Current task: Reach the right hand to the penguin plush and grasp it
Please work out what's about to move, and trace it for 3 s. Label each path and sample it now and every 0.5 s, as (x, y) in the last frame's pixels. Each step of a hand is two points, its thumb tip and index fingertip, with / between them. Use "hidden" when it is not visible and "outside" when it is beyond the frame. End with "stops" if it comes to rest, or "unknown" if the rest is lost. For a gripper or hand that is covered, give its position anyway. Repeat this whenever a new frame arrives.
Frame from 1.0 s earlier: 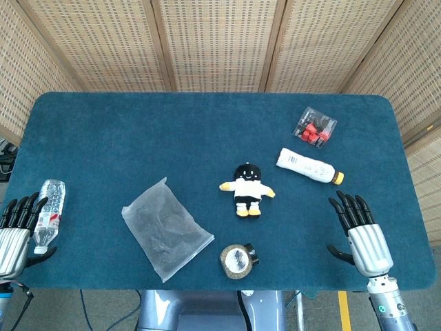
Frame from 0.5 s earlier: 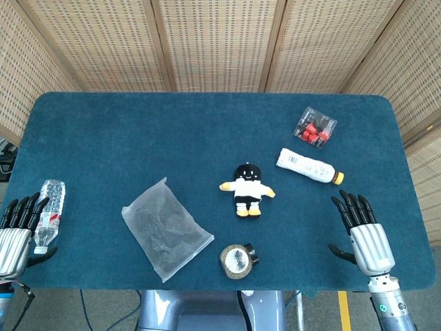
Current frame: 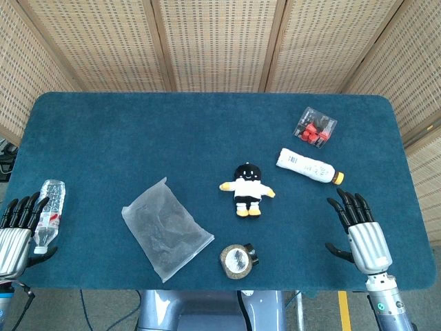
left robot hand: (57, 248)/(48, 197) (55, 244)/(44, 195) (52, 243)/(39, 193) (55, 243)/(43, 193) stops
right robot hand: (326, 244)/(328, 199) (295, 228)/(290, 190) (238, 213)/(232, 188) (220, 205)/(213, 182) (219, 201)/(213, 180) (224, 196)/(218, 176) (229, 195)/(224, 175)

